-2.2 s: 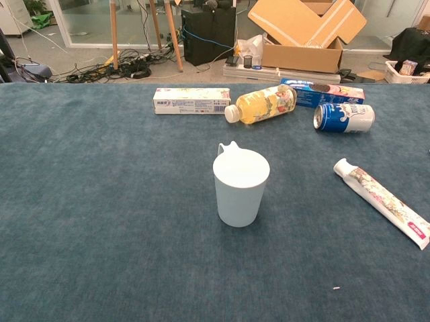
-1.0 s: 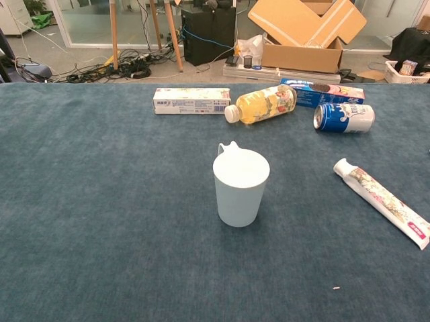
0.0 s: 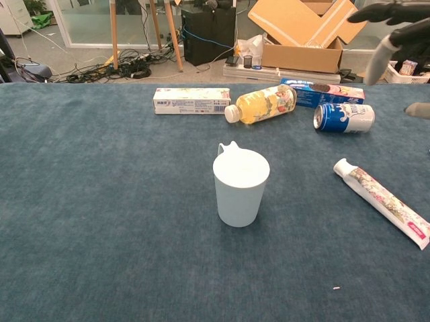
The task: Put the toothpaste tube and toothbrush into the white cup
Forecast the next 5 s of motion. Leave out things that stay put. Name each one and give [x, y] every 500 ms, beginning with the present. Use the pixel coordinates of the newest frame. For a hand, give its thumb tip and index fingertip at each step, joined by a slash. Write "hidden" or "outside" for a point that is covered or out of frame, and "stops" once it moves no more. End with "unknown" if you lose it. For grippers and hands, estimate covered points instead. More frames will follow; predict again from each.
white plastic cup: [240, 186] [240, 186] [240, 186] [240, 186] [240, 186] [240, 186] [244, 181] [250, 180] [263, 176] [294, 166] [327, 170]
five-fingered robot hand: [406, 110]/[369, 82] [331, 152]/[295, 131] [296, 178]/[264, 160] [275, 190]/[245, 173] [271, 193]/[246, 178] [267, 193]/[254, 182] [267, 190]/[259, 181] [271, 185]/[264, 175] [285, 175]/[277, 166] [319, 166]/[311, 157] [355, 174]/[346, 166]

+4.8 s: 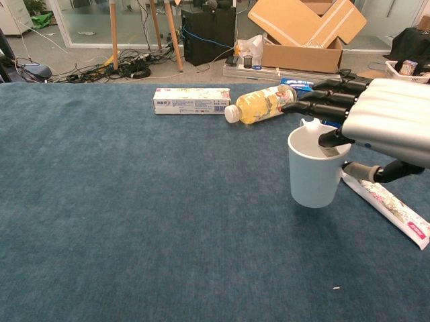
white plastic cup: [317, 164] [337, 178] [340, 193] [349, 197] stops
five-fingered robot hand: [344, 167]/[336, 159] [367, 184]/[357, 176] [370, 199]/[358, 189] [381, 206]/[348, 187] [404, 205]/[334, 147] [429, 117]/[402, 71] outside [429, 218]/[413, 176] [429, 232]/[392, 195] [429, 242]/[379, 209] [429, 238]/[384, 208]

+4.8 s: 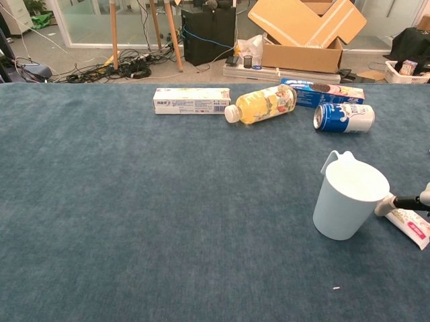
toothpaste tube: [384, 202] [389, 188] [385, 181] [380, 179] [380, 179] [380, 179] [380, 179] [381, 179] [383, 176] [403, 161] [399, 132]
five-fingered robot hand: [429, 245]/[377, 213] [429, 228]/[395, 199] [429, 203]/[409, 176] [429, 179]/[413, 155] [418, 174]/[391, 154] [398, 179]/[370, 164] [386, 186]/[362, 174] [381, 187]/[362, 177] [378, 184]/[365, 174] [394, 164]/[383, 151] [406, 131]/[395, 120]

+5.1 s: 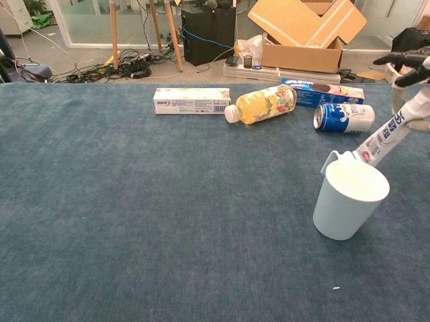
toothpaste tube: [396, 126] [394, 97] [404, 64] [407, 86] [400, 116] [400, 132] [394, 146] [375, 162] [361, 169] stops
five-fingered robot hand: [408, 124]/[396, 114] [415, 88]/[402, 78] [429, 57]/[425, 42] [429, 72]/[428, 50] [428, 101]/[413, 86] [428, 116]/[408, 104] [420, 132]/[398, 122] [391, 154]/[371, 143] [372, 165]/[355, 155] [364, 172]/[350, 162] [365, 174]/[351, 164]

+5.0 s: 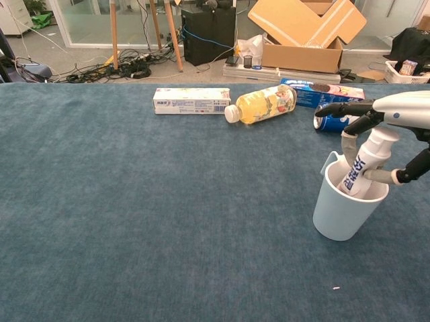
toothpaste tube: [359, 172] [356, 171] [368, 169] stops
five-fingered robot hand: [365, 174]/[351, 164] [362, 174]/[334, 157] [365, 174]/[320, 143] [373, 167]/[319, 127] [399, 121]/[345, 75] [429, 60]/[378, 10] outside outside outside outside outside

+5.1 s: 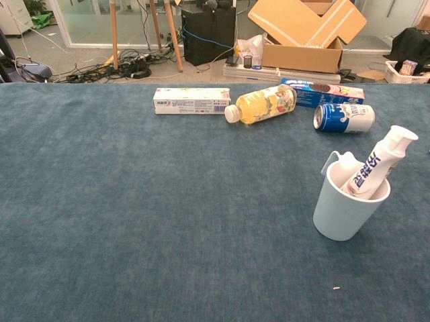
light blue toothbrush: hidden hidden hidden hidden [424, 174] [410, 171] stops
five-fingered robot hand: outside outside outside outside outside [416, 185]/[405, 175] [425, 175]/[407, 160] [429, 143]/[419, 119] [428, 128]/[420, 107] [420, 138]/[407, 121] [423, 148]/[411, 132]

